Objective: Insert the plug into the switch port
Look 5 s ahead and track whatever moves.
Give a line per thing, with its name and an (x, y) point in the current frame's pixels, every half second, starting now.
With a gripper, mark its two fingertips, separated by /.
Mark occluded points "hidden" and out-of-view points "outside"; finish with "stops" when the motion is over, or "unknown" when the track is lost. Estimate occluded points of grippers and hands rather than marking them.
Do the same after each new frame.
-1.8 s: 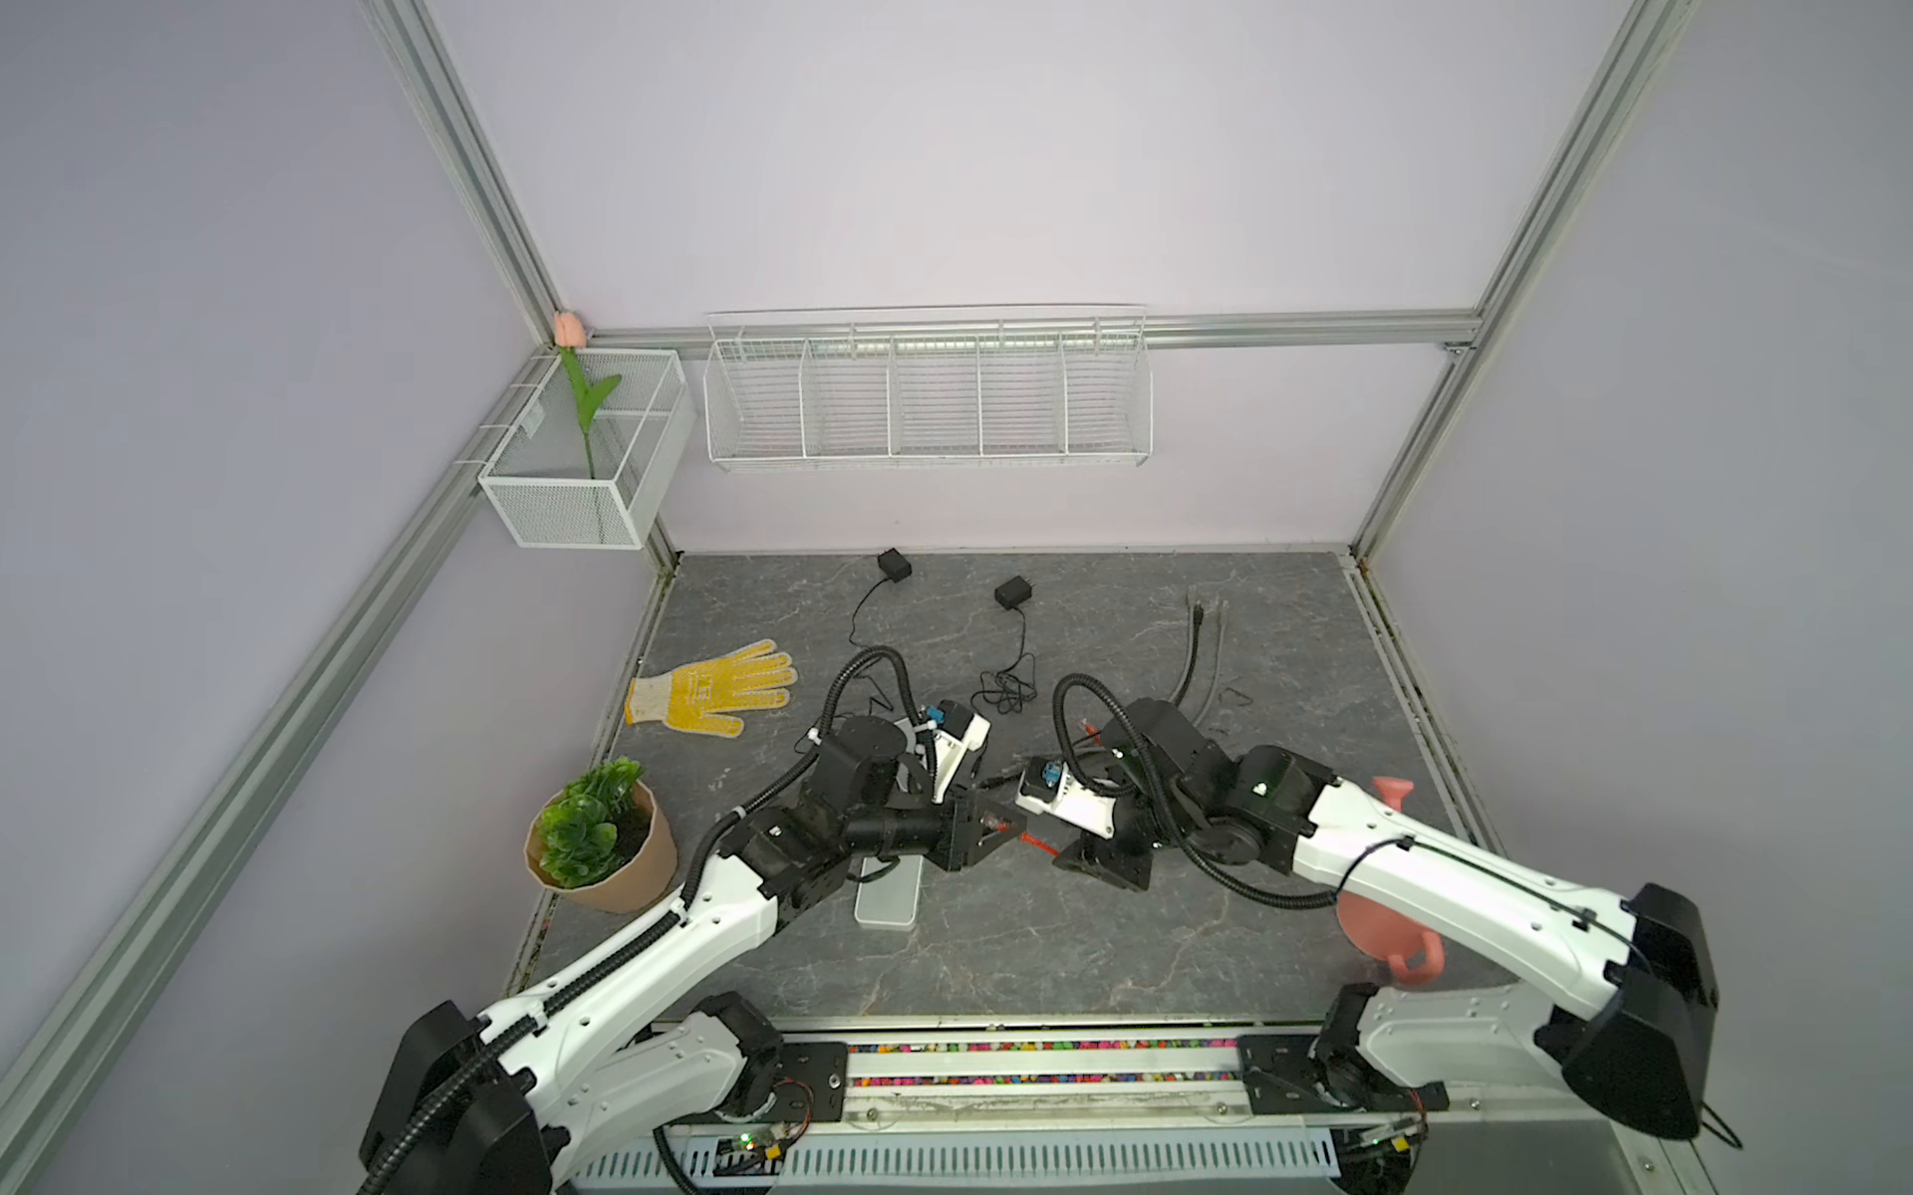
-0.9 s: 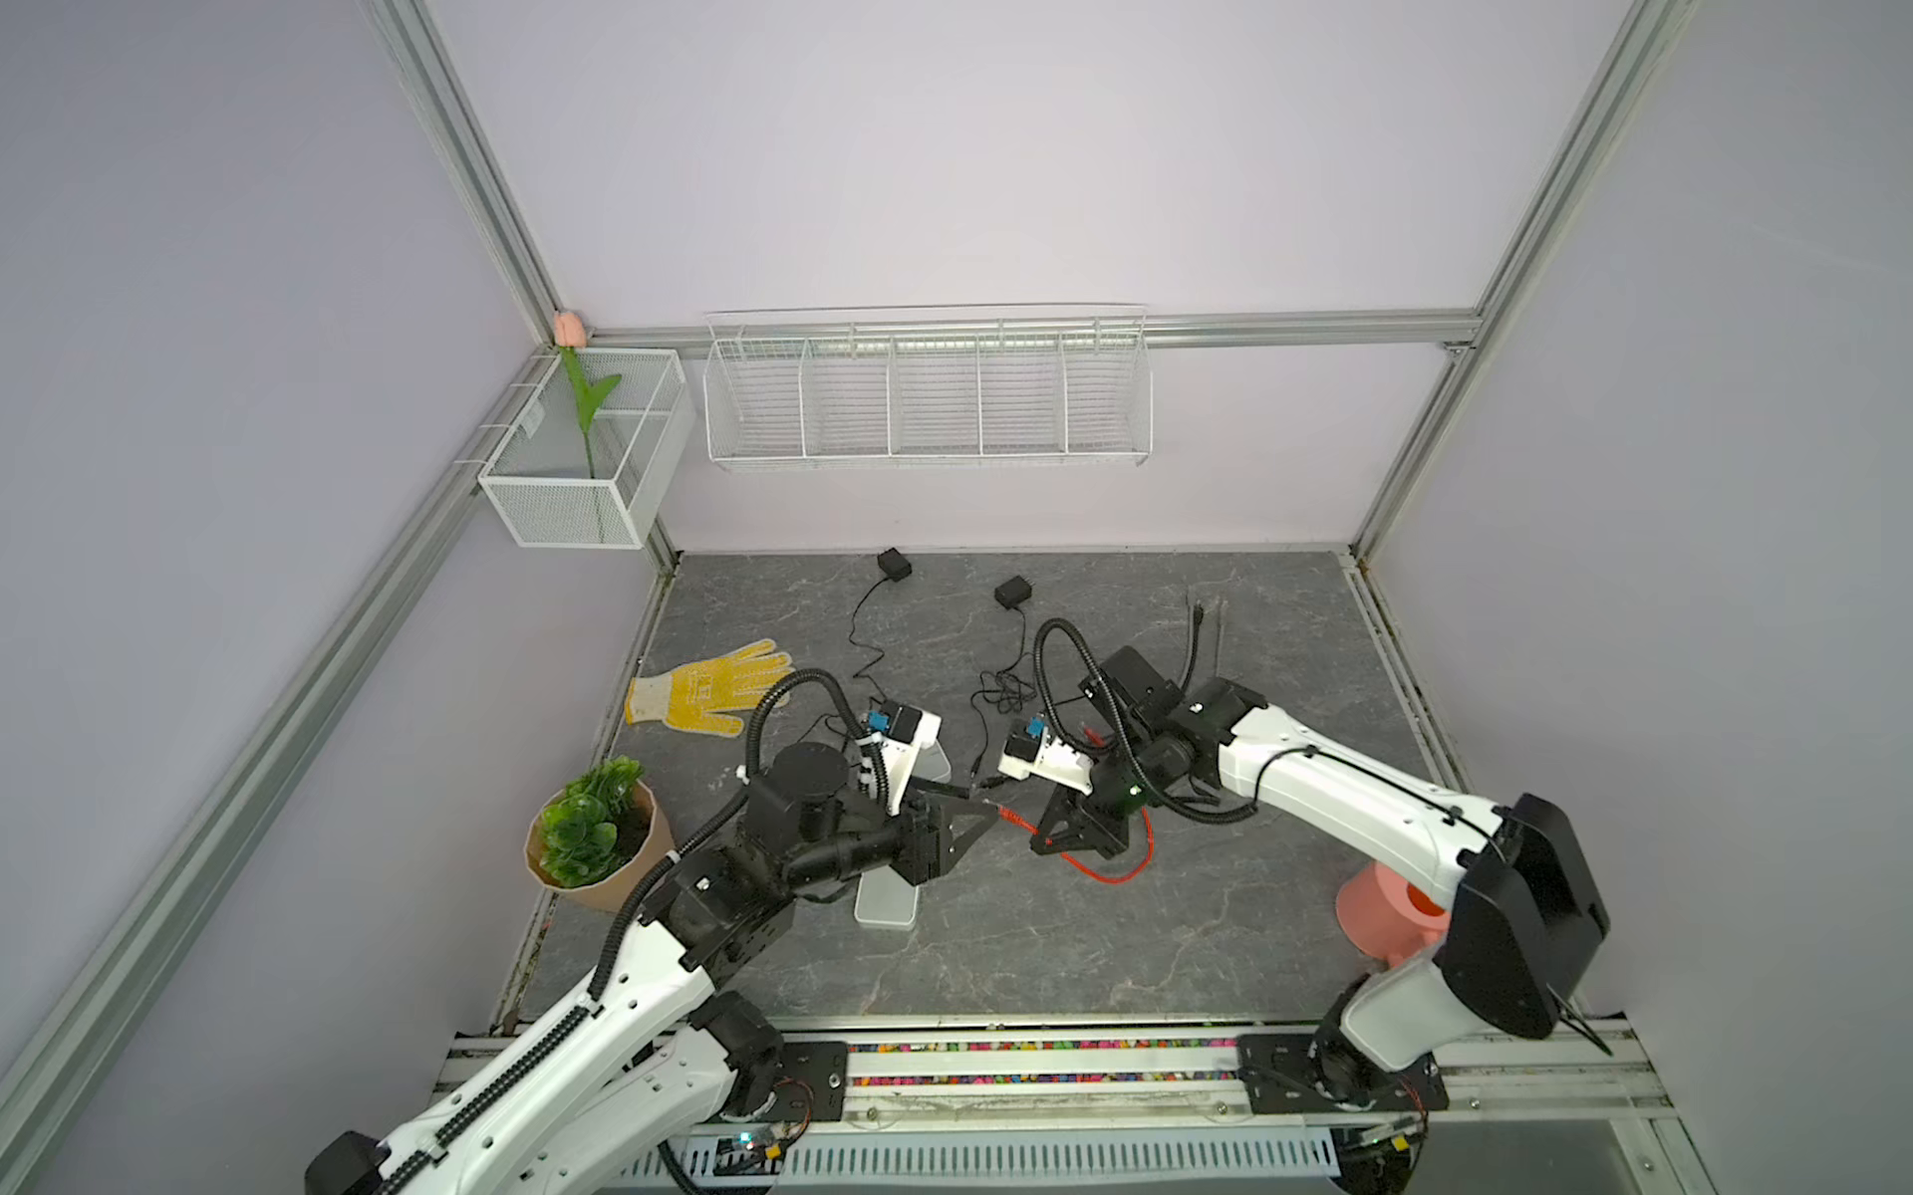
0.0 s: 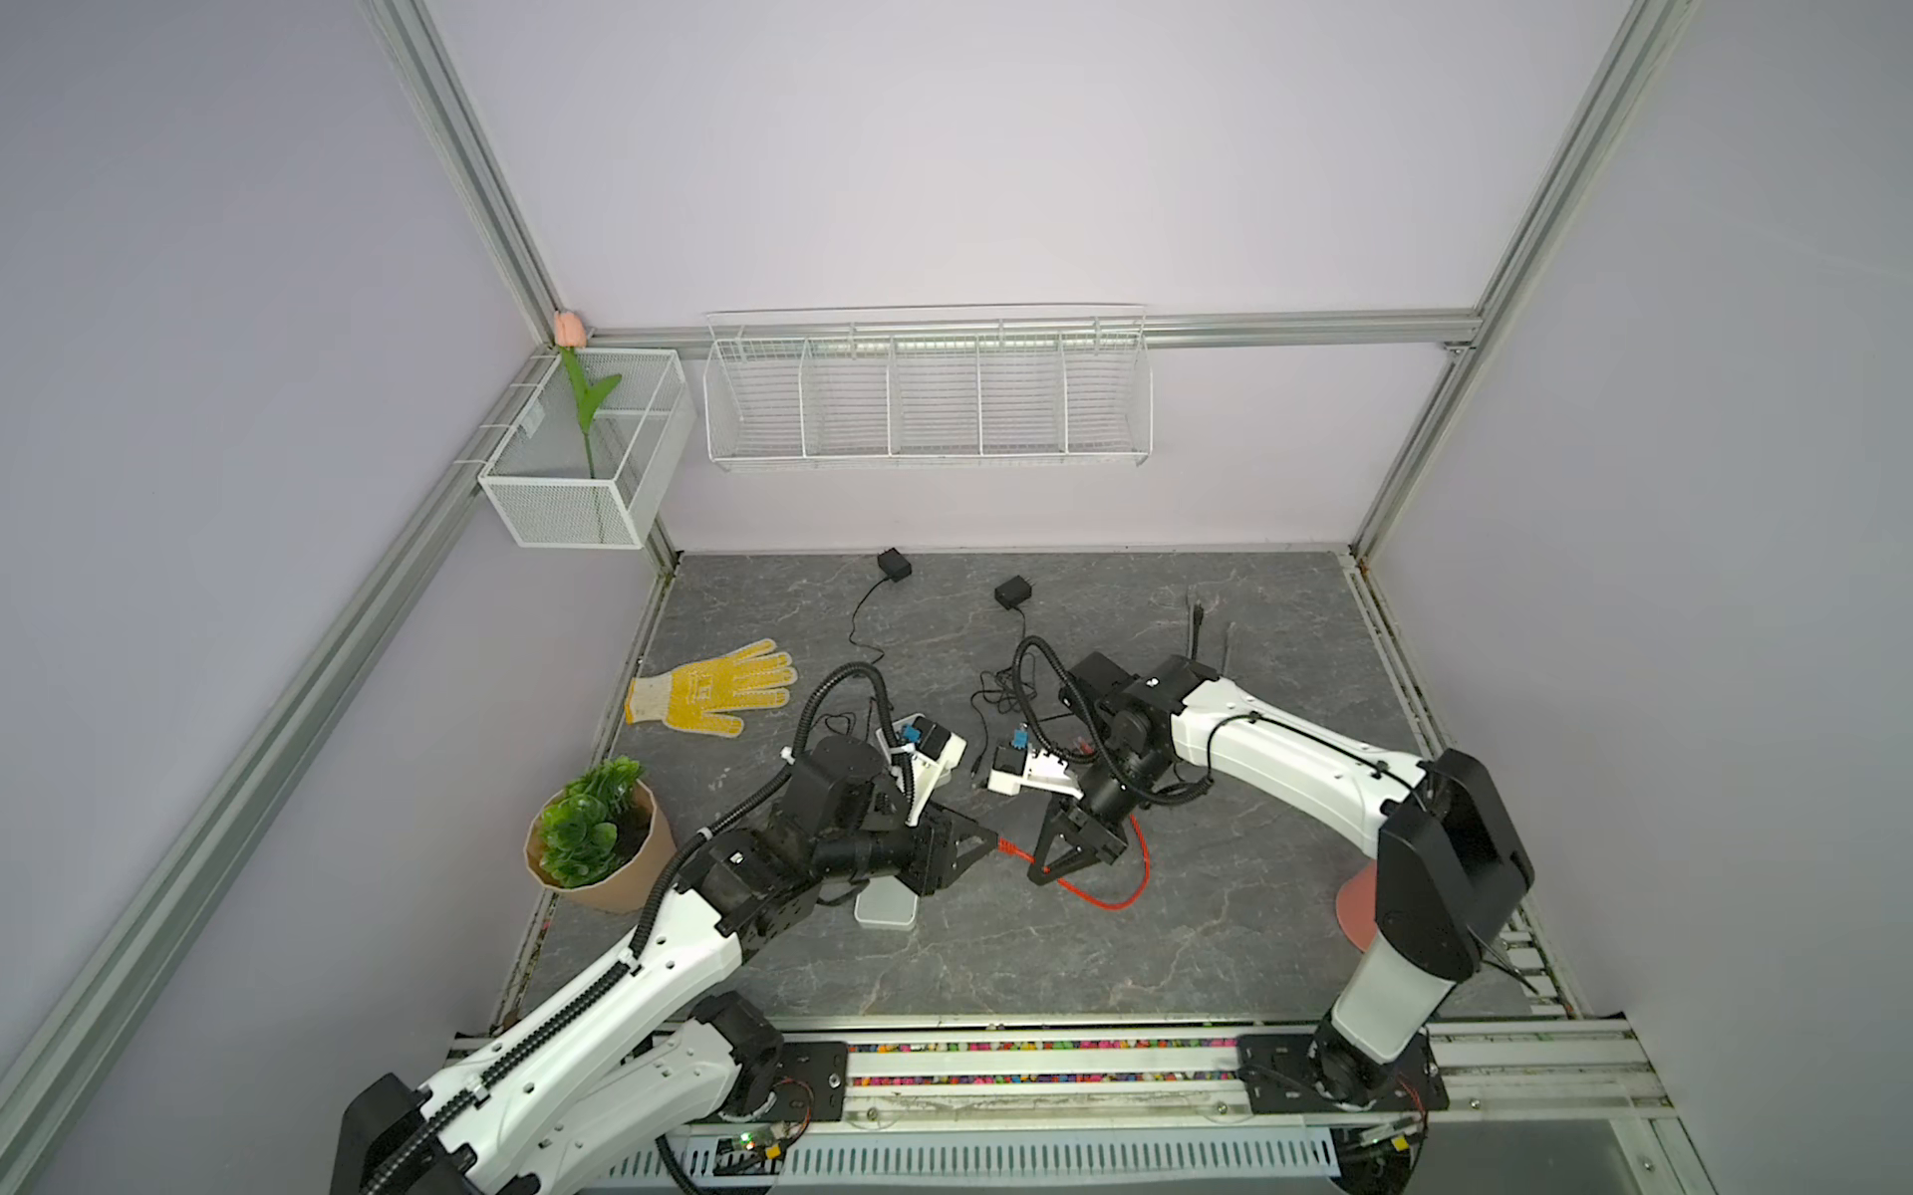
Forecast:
left gripper: (998, 836)/(992, 845) (1004, 831)/(998, 839) (1007, 840)/(1001, 849) (1002, 847)/(999, 856) (1001, 848)/(996, 857) (998, 848)/(995, 857) (998, 845)/(992, 857) (995, 842)/(989, 860) (987, 838)/(979, 865) (931, 835)/(922, 865) (883, 856)/(874, 890)
right gripper: (1031, 878)/(1043, 845) (1037, 878)/(1049, 845) (1037, 868)/(1049, 843) (1035, 866)/(1052, 850) (1015, 869)/(1031, 856) (1001, 866)/(1013, 857) (1007, 875)/(1016, 866) (1004, 869)/(1013, 860) (1011, 874)/(1020, 865) (1001, 883)/(1010, 874) (972, 910)/(979, 901)

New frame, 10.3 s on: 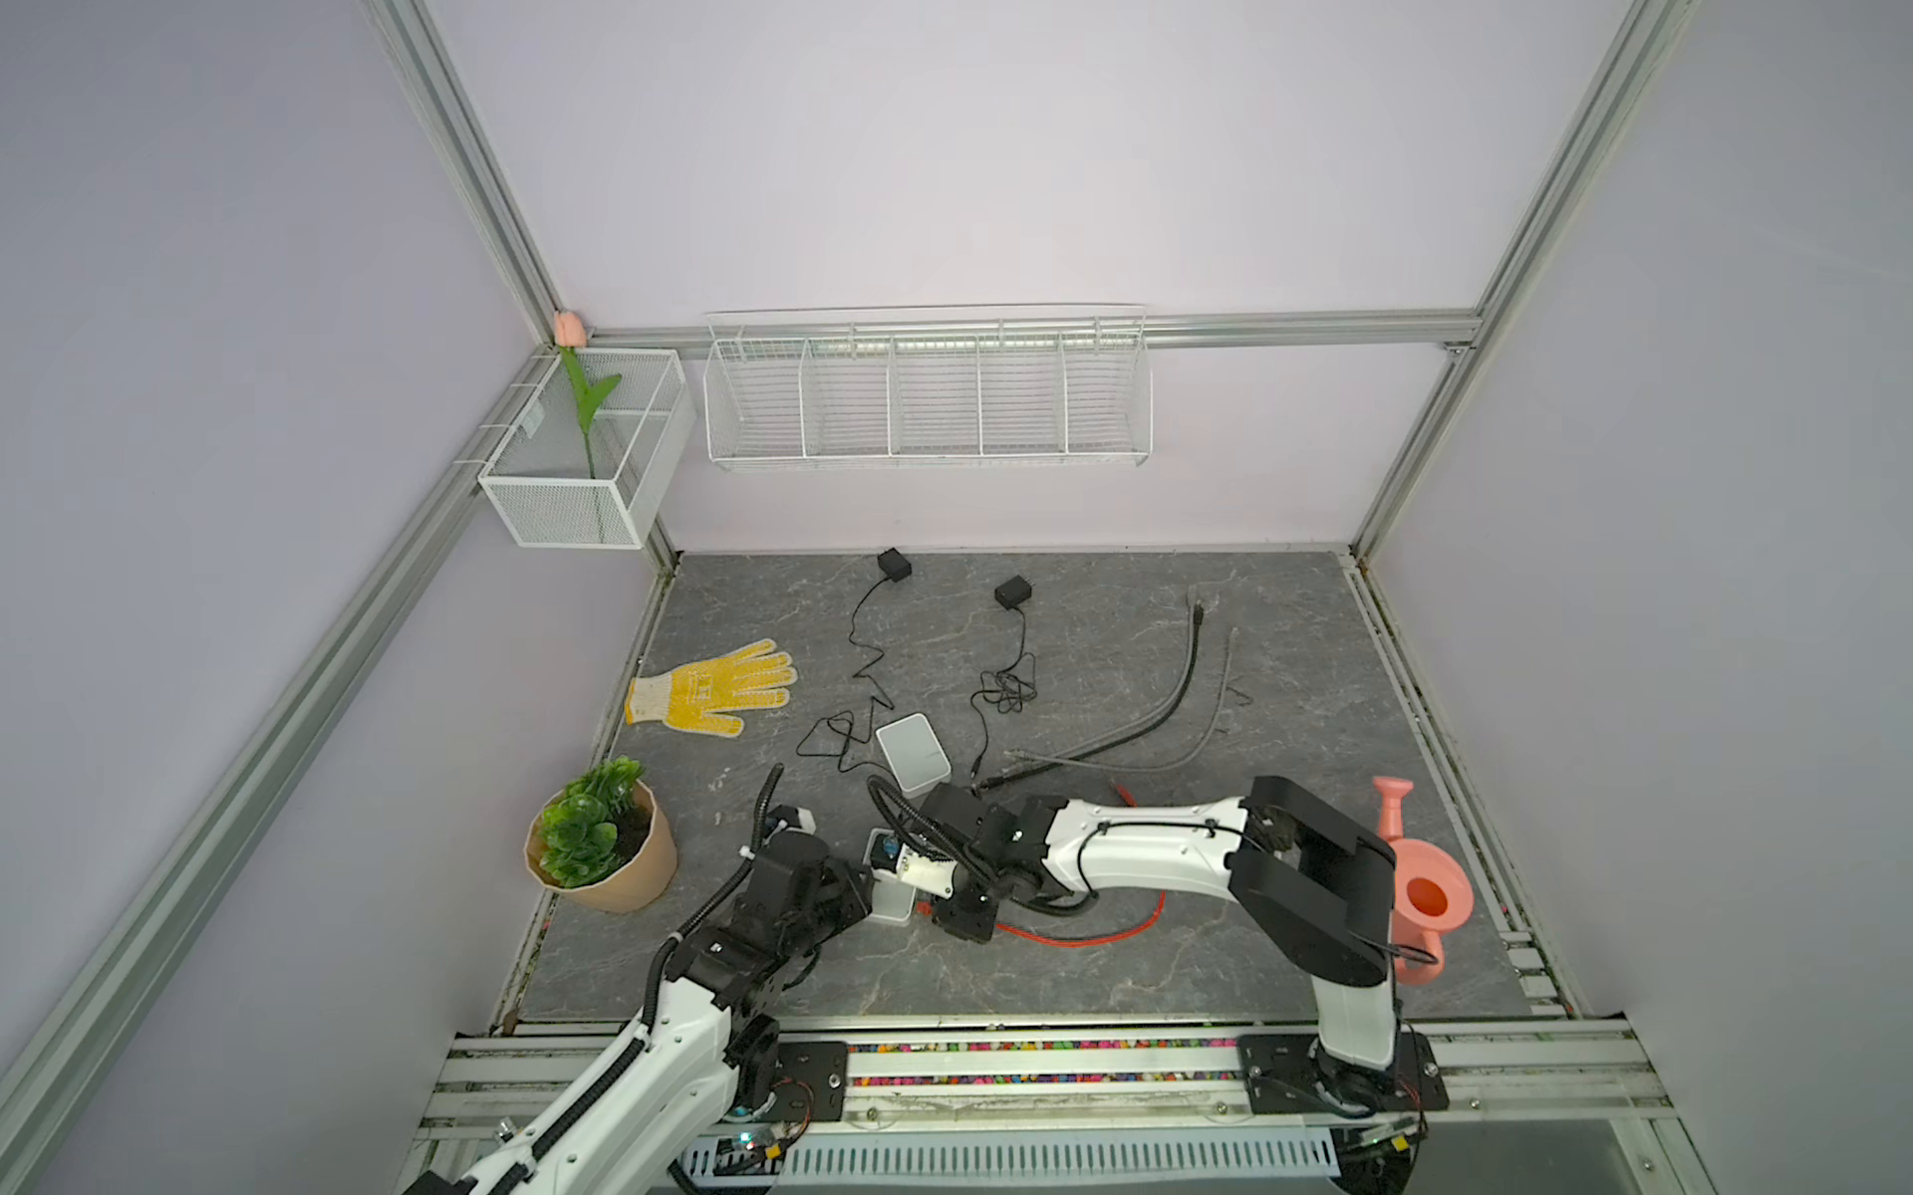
grey ethernet cable: (1166, 741) (1166, 741) (1166, 741) (1166, 741) (1166, 741) (1166, 741) (1154, 743) (1143, 746) (1126, 762) (1110, 790) (1109, 792)
left gripper: (876, 872)/(867, 908) (880, 872)/(870, 910) (884, 872)/(873, 911) (887, 846)/(875, 889) (891, 816)/(879, 863) (900, 810)/(885, 857) (912, 794)/(894, 844) (925, 777)/(903, 830) (952, 759)/(928, 810) (982, 749)/(956, 792) (981, 757)/(968, 775)
right gripper: (933, 926)/(939, 917) (934, 923)/(941, 913) (936, 920)/(944, 908) (987, 836)/(989, 817) (1059, 760)/(1045, 736) (1073, 771)/(1061, 756) (1079, 773)/(1071, 759) (1084, 775)/(1082, 763) (1074, 785)/(1076, 774) (1046, 802)/(1052, 793) (1038, 804)/(1047, 792)

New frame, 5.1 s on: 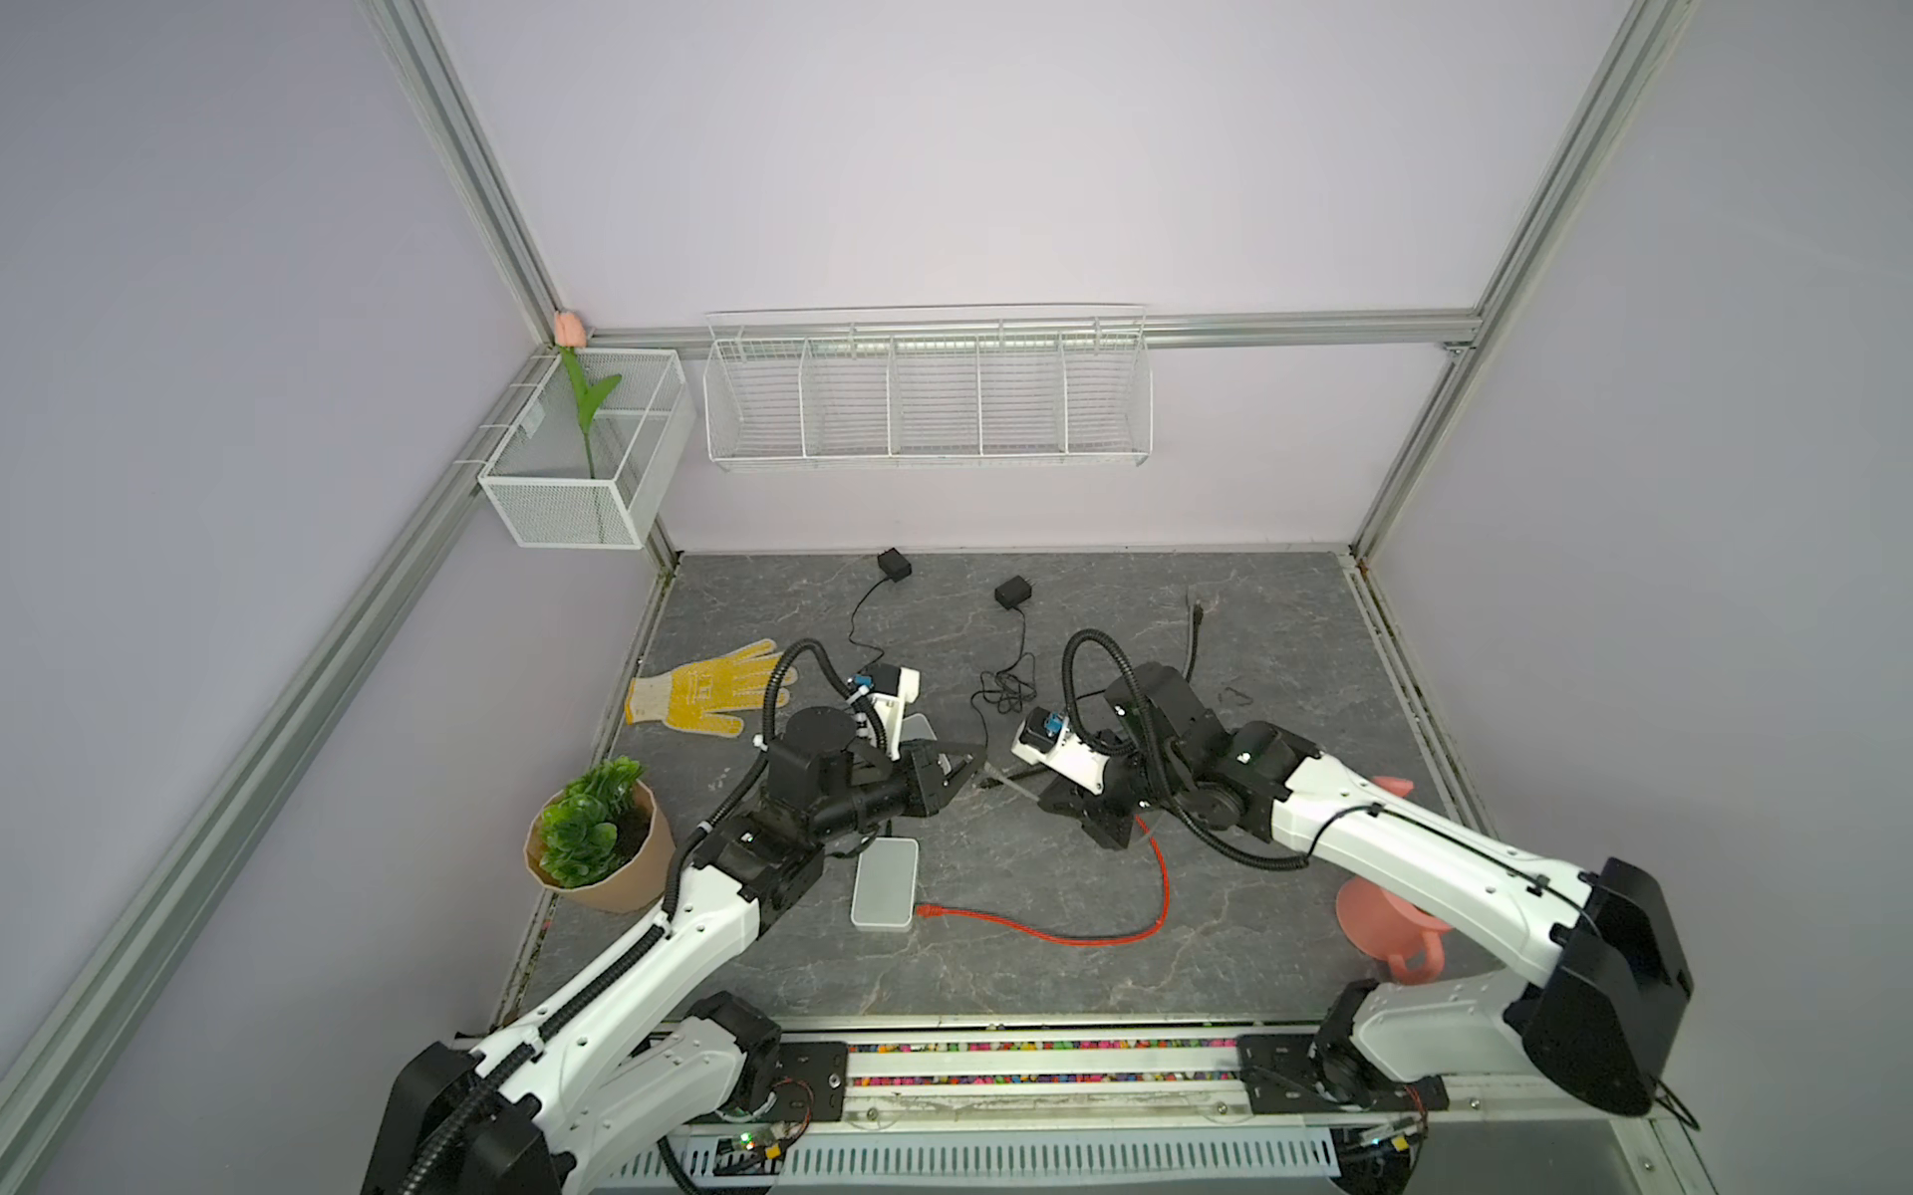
grey ethernet cable: (1109, 792) (1106, 792) (1097, 794) (1097, 795) (1094, 797) (1096, 809) (1097, 818) stops
left gripper: (980, 759)/(971, 771) (983, 753)/(974, 765) (967, 761)/(958, 776) (968, 765)/(959, 777) (971, 762)/(951, 796) (964, 765)/(943, 809) (964, 769)/(941, 812) (968, 771)/(951, 798) stops
right gripper: (1037, 804)/(1046, 792) (1022, 807)/(1037, 786) (989, 815)/(1006, 794) (989, 807)/(1004, 789) (989, 795)/(1001, 780) (997, 806)/(1009, 782) (998, 816)/(1010, 785) (992, 822)/(1004, 789) (1001, 816)/(1013, 789) (974, 810)/(989, 792) (965, 816)/(974, 804)

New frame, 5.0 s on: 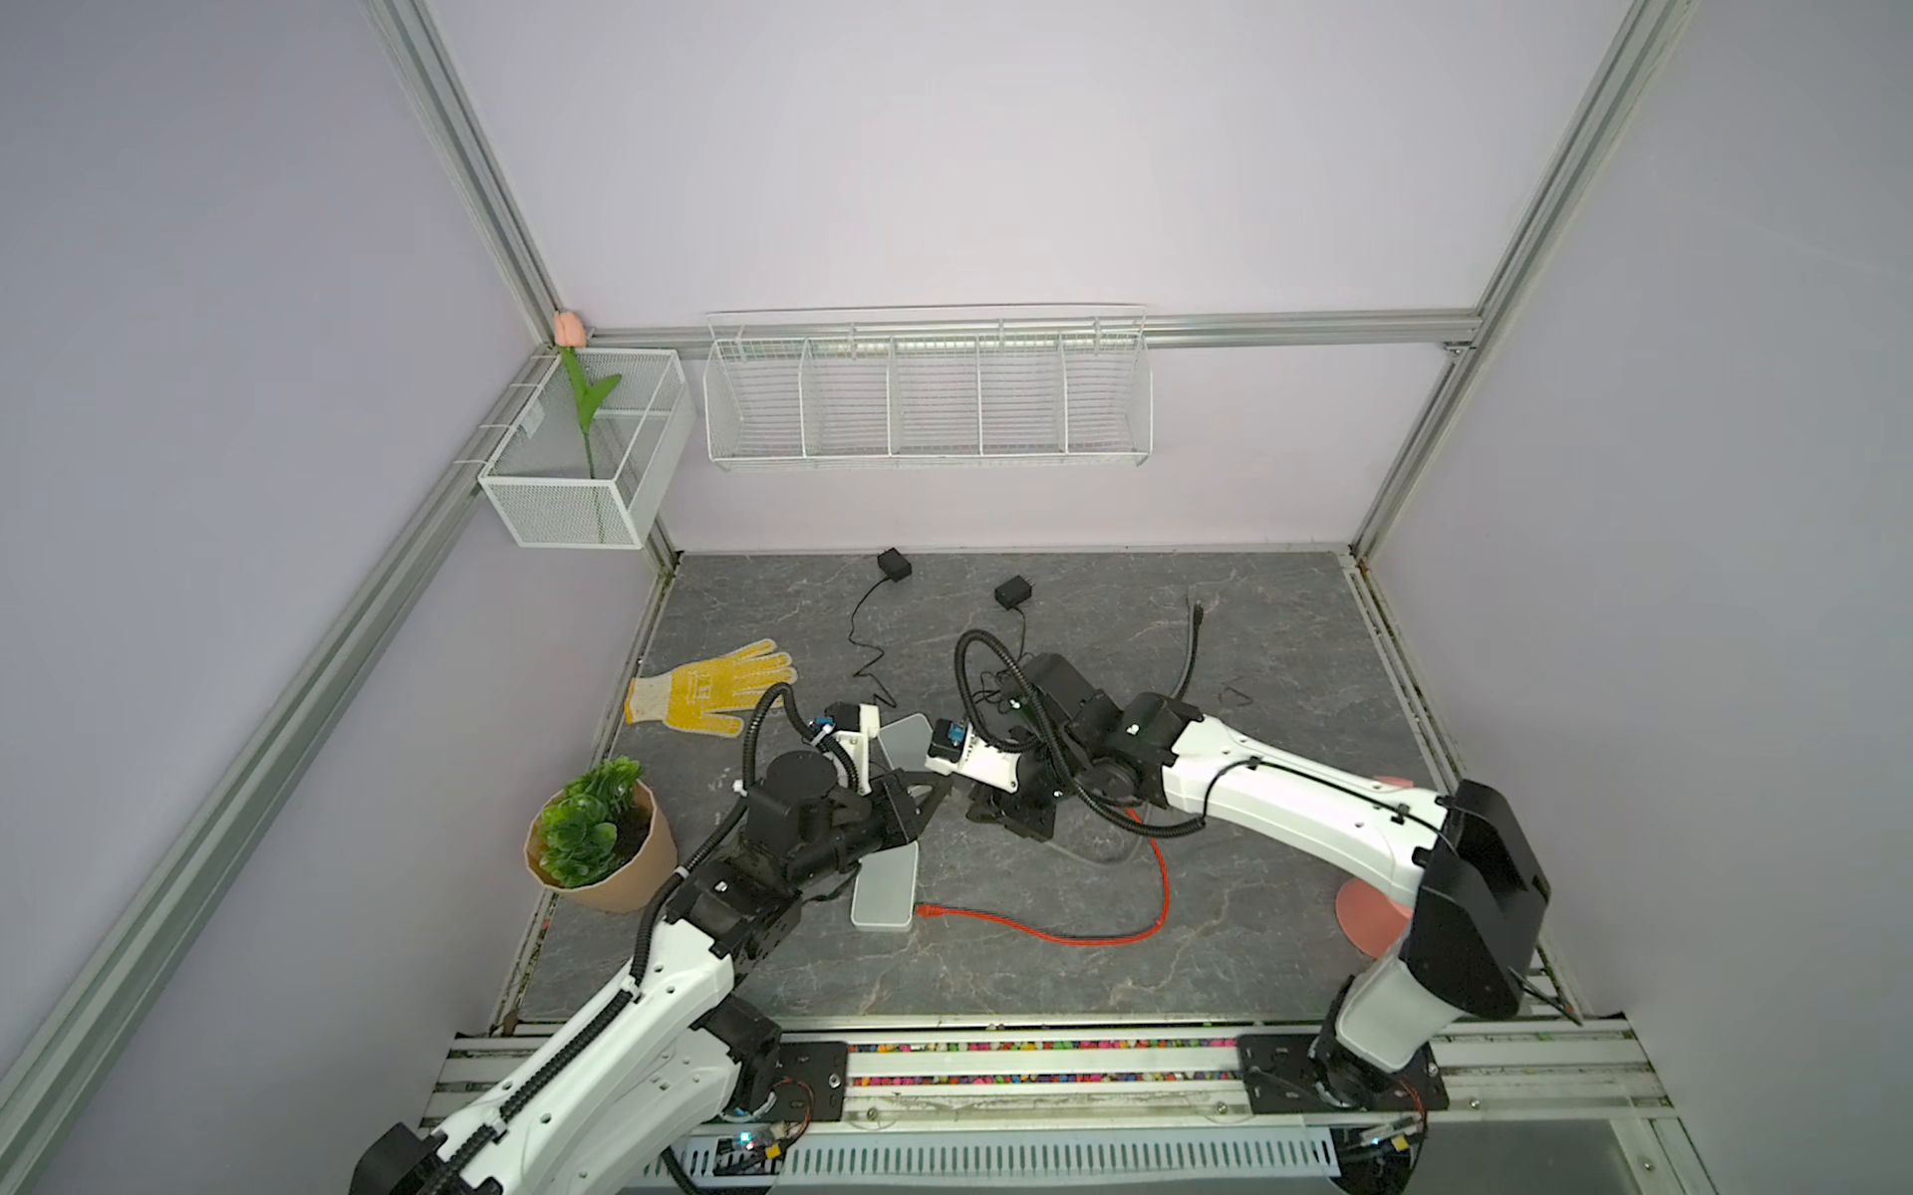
grey ethernet cable: (1088, 825) (1088, 825) (1090, 837) (1082, 854) (1073, 857) stops
left gripper: (951, 783)/(942, 795) (939, 783)/(924, 819) (891, 837)/(881, 873) (882, 848)/(873, 884) stops
right gripper: (965, 816)/(974, 804) (968, 813)/(977, 801) (968, 862)/(975, 850) (953, 887)/(960, 875) (945, 884)/(951, 872) (942, 881)/(948, 869) stops

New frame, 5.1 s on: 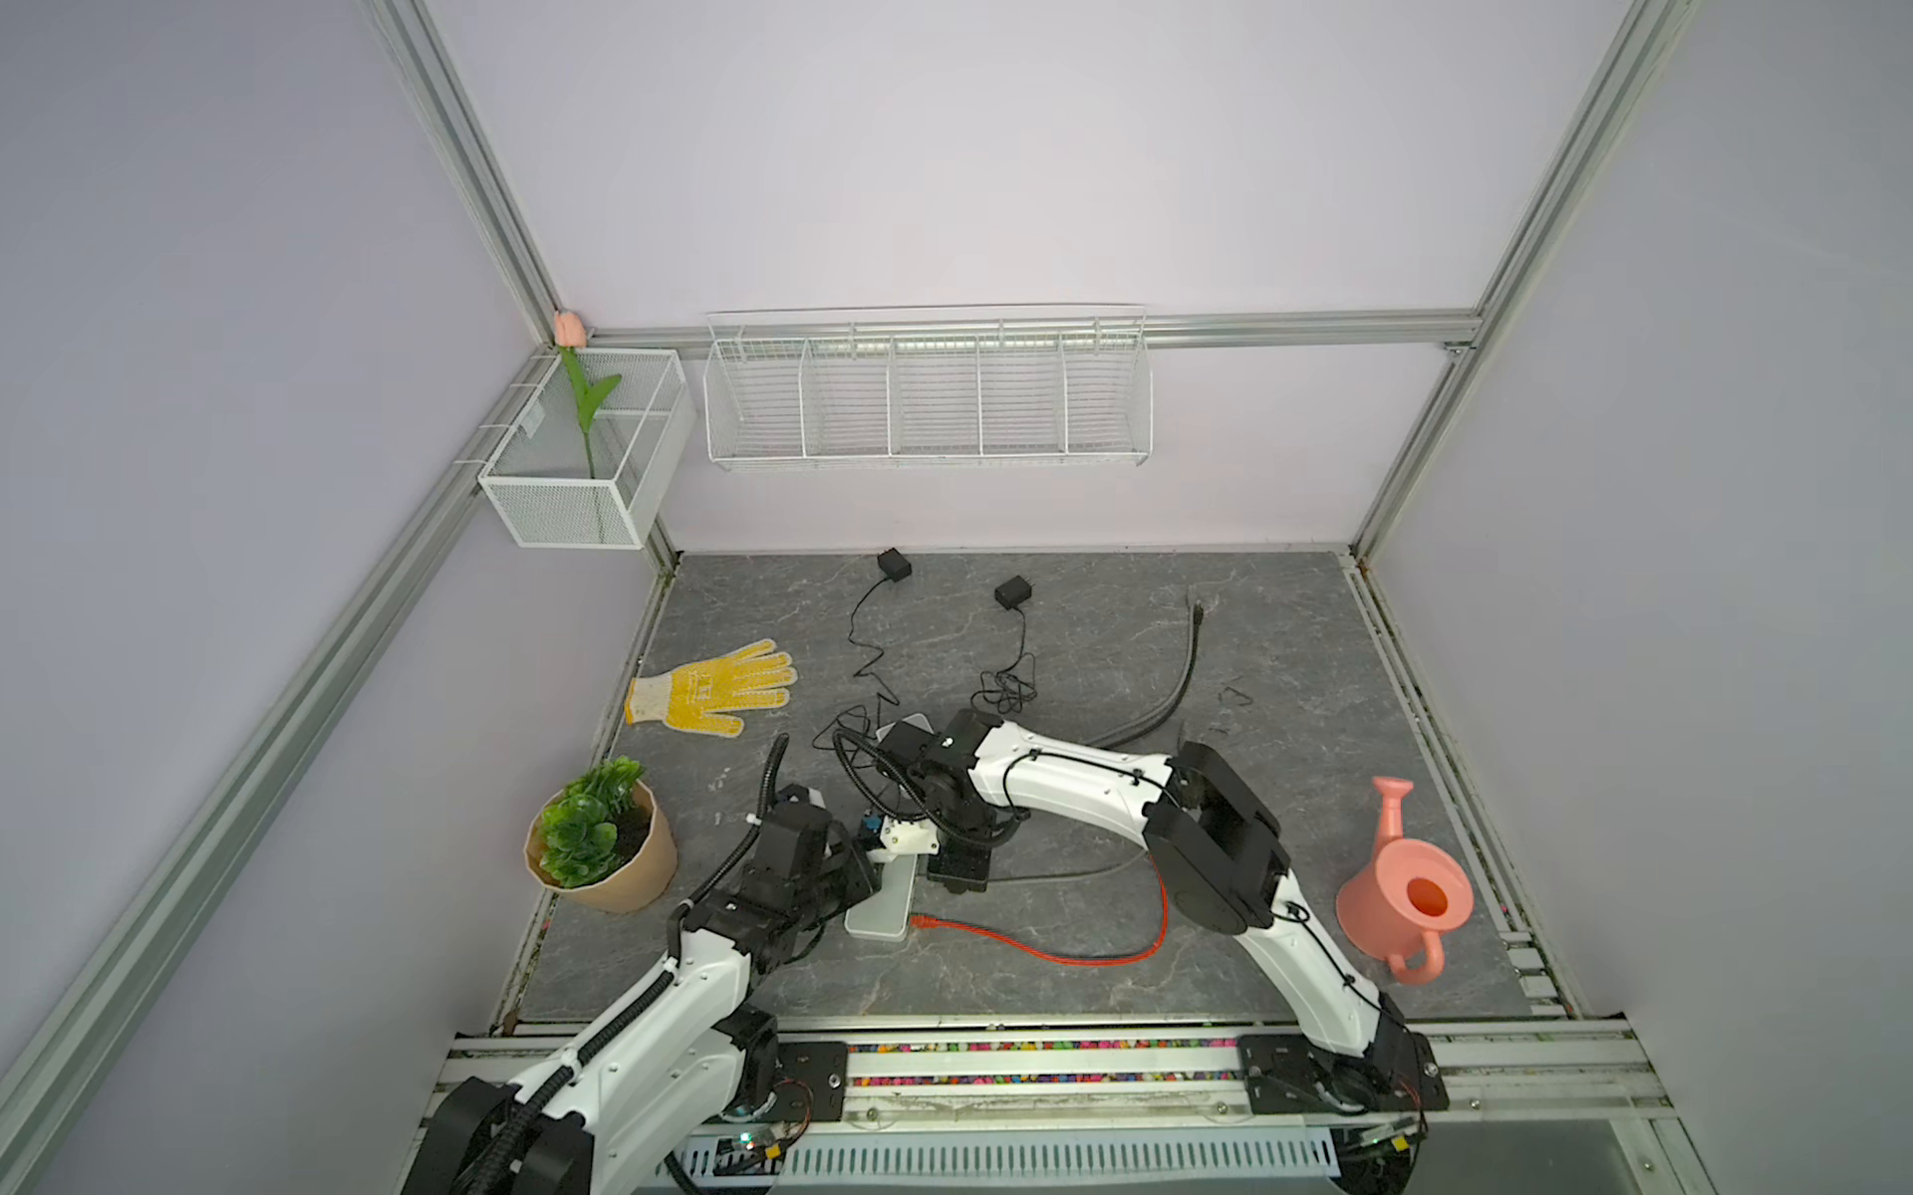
left gripper: (882, 860)/(870, 896) (882, 859)/(870, 894) (884, 851)/(872, 887) (882, 849)/(870, 887) (877, 854)/(867, 892) (876, 849)/(867, 888) (871, 844)/(862, 881) (890, 771)/(879, 806) (910, 731)/(896, 763) (919, 737)/(904, 765) (924, 744)/(909, 771)
right gripper: (930, 881)/(936, 869) (927, 880)/(933, 868) (927, 874)/(933, 862) (927, 870)/(933, 858) (924, 869)/(930, 857) (921, 880)/(930, 860) (929, 877)/(938, 856) (956, 801)/(952, 779) (948, 735)/(933, 713) (962, 744)/(944, 723) (983, 765)/(965, 744)

